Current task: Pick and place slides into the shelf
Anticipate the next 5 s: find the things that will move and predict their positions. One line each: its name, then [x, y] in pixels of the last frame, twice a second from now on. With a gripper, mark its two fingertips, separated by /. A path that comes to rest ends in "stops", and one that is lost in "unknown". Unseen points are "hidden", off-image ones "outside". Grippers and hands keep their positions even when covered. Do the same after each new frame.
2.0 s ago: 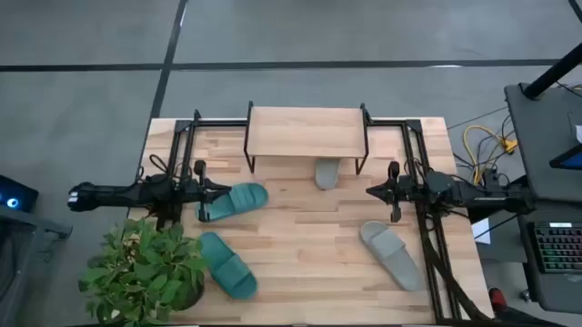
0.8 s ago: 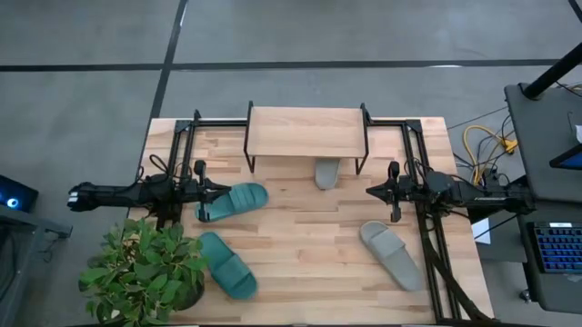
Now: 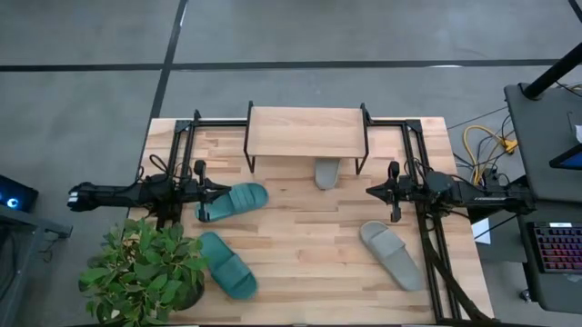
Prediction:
robot's left gripper: [229, 189]/[229, 189] [229, 189]/[229, 189] [229, 189]/[229, 189] [229, 189]/[229, 189] [229, 189]/[229, 189] [229, 188]/[229, 188] [226, 183]/[226, 183] [213, 172]/[214, 178] [214, 172]/[215, 179] [219, 172]/[220, 179] [224, 173]/[225, 180]
robot's right gripper: [365, 190]/[365, 190] [365, 190]/[365, 190] [365, 190]/[365, 190] [364, 192]/[364, 192] [360, 198]/[360, 198] [358, 192]/[358, 192] [367, 188]/[367, 188] [363, 197]/[361, 187] [379, 219]/[378, 206] [388, 265]/[386, 254] [402, 258]/[403, 254]

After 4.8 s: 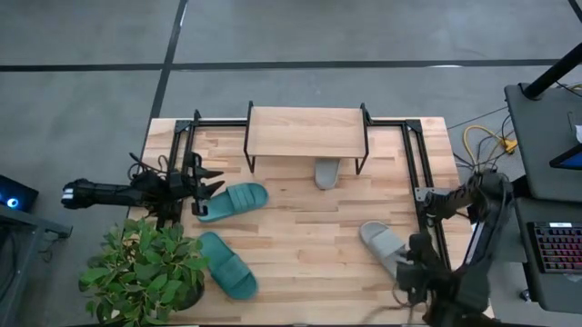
light grey slide sandal: [391, 254] [391, 254] [391, 254] [391, 254] [389, 256] [382, 256] [375, 256] [366, 256] [356, 256] [347, 258] [348, 267]
robot's right gripper: [397, 262]/[398, 255] [398, 256]/[398, 251] [396, 253]/[396, 243] [391, 246]/[392, 238] [388, 242]/[388, 241] [388, 241]/[388, 241] [376, 239]/[376, 239] [363, 237]/[363, 237] [352, 232]/[352, 232] [352, 239]/[352, 239] [351, 247]/[351, 247]

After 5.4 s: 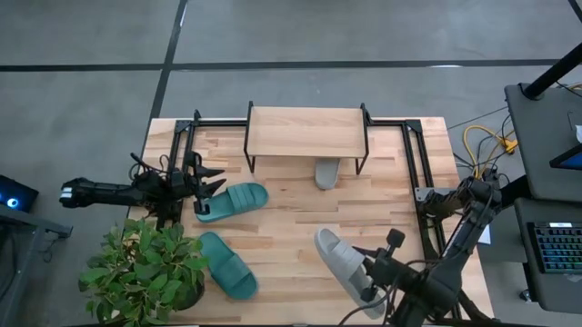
light grey slide sandal: [348, 272] [346, 267] [341, 256] [337, 240] [335, 224] [334, 210] [331, 199] [330, 187] [332, 175] [334, 167] [336, 158]
robot's right gripper: [352, 249]/[352, 248] [352, 247]/[352, 247] [344, 232]/[344, 232] [342, 218]/[342, 218] [341, 205]/[341, 205] [340, 193]/[340, 193] [339, 181]/[339, 181] [339, 170]/[339, 170] [341, 158]/[341, 158] [342, 150]/[342, 150] [345, 142]/[345, 142]

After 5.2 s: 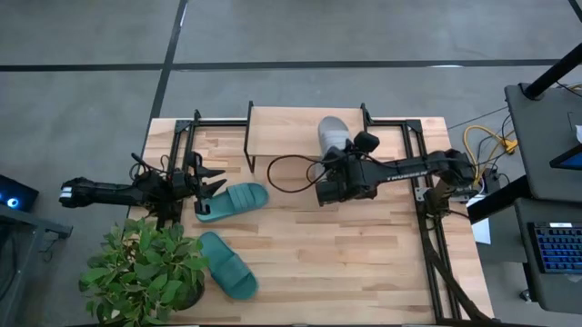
light grey slide sandal: [337, 154] [341, 147] [344, 140] [344, 135] [344, 131] [345, 125] [346, 128] stops
robot's right gripper: [346, 139]/[346, 139] [350, 132]/[350, 132] [354, 125]/[354, 125] [350, 119]/[350, 119] [352, 114]/[352, 114] [353, 109]/[353, 108] [352, 111]/[353, 111] [354, 111]/[354, 111] [353, 113]/[353, 112] [351, 118]/[353, 114] [353, 119]/[356, 114]

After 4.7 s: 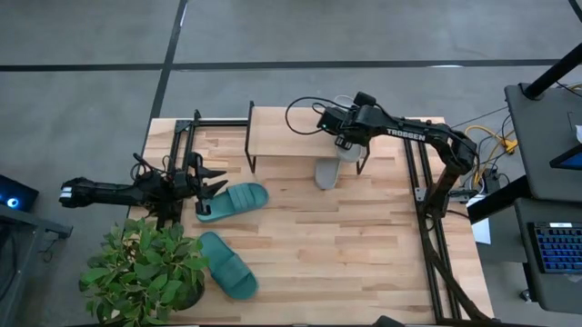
robot's right gripper: [351, 119]/[354, 114] [354, 120]/[356, 115] [351, 125]/[355, 119] [343, 144]/[344, 139] [344, 173]/[344, 170] [346, 192]/[346, 188] [343, 208]/[343, 204] [341, 218]/[342, 207] [339, 222]/[339, 207] [330, 224]/[329, 211] [327, 220]/[327, 207]

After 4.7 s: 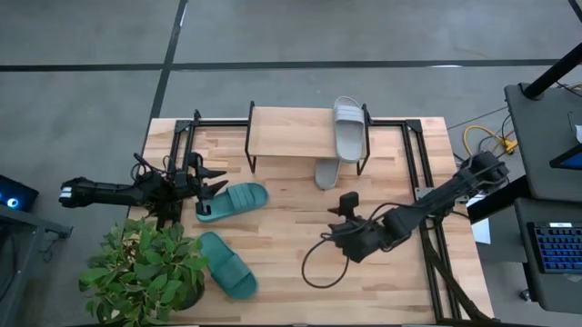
robot's right gripper: [328, 223]/[327, 210] [327, 219]/[327, 207] [327, 214]/[327, 202] [327, 206]/[328, 195] [327, 206]/[328, 194] [328, 204]/[328, 194] [326, 198]/[327, 187] [324, 193]/[325, 183] stops

